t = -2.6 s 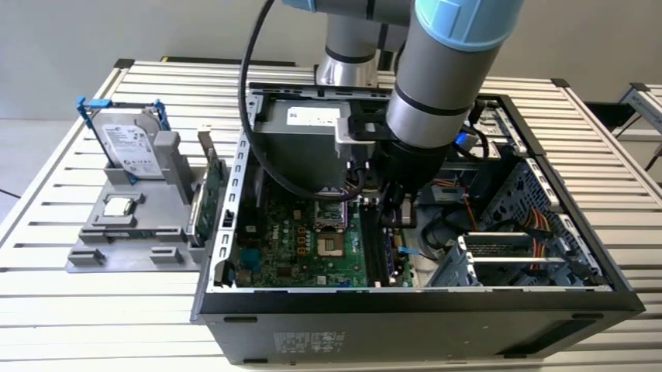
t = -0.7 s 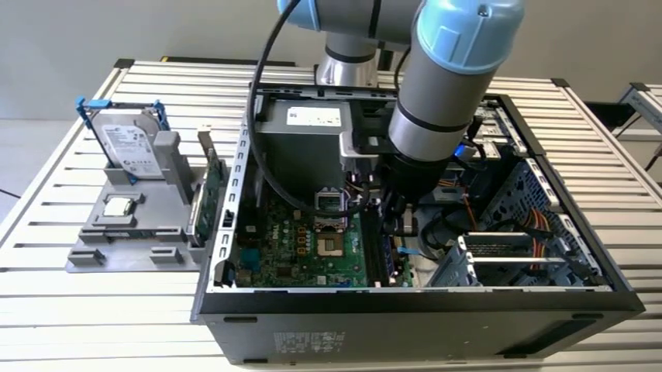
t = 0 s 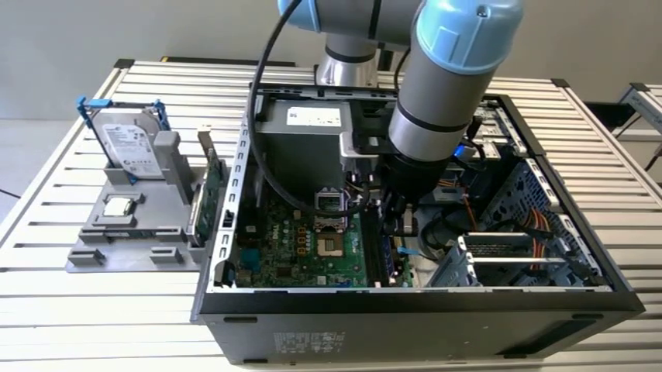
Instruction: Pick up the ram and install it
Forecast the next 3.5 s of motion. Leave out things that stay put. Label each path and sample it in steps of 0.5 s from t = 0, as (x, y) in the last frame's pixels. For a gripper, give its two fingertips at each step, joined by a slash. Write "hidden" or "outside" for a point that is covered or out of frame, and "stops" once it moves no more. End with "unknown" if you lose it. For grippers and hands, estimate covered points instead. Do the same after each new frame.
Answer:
gripper: (384, 233)/(384, 233) (384, 234)/(384, 234) (386, 228)/(386, 228) (389, 219)/(389, 219) (391, 213)/(391, 213) (392, 209)/(392, 209) (394, 205)/(394, 205) (394, 204)/(394, 204)

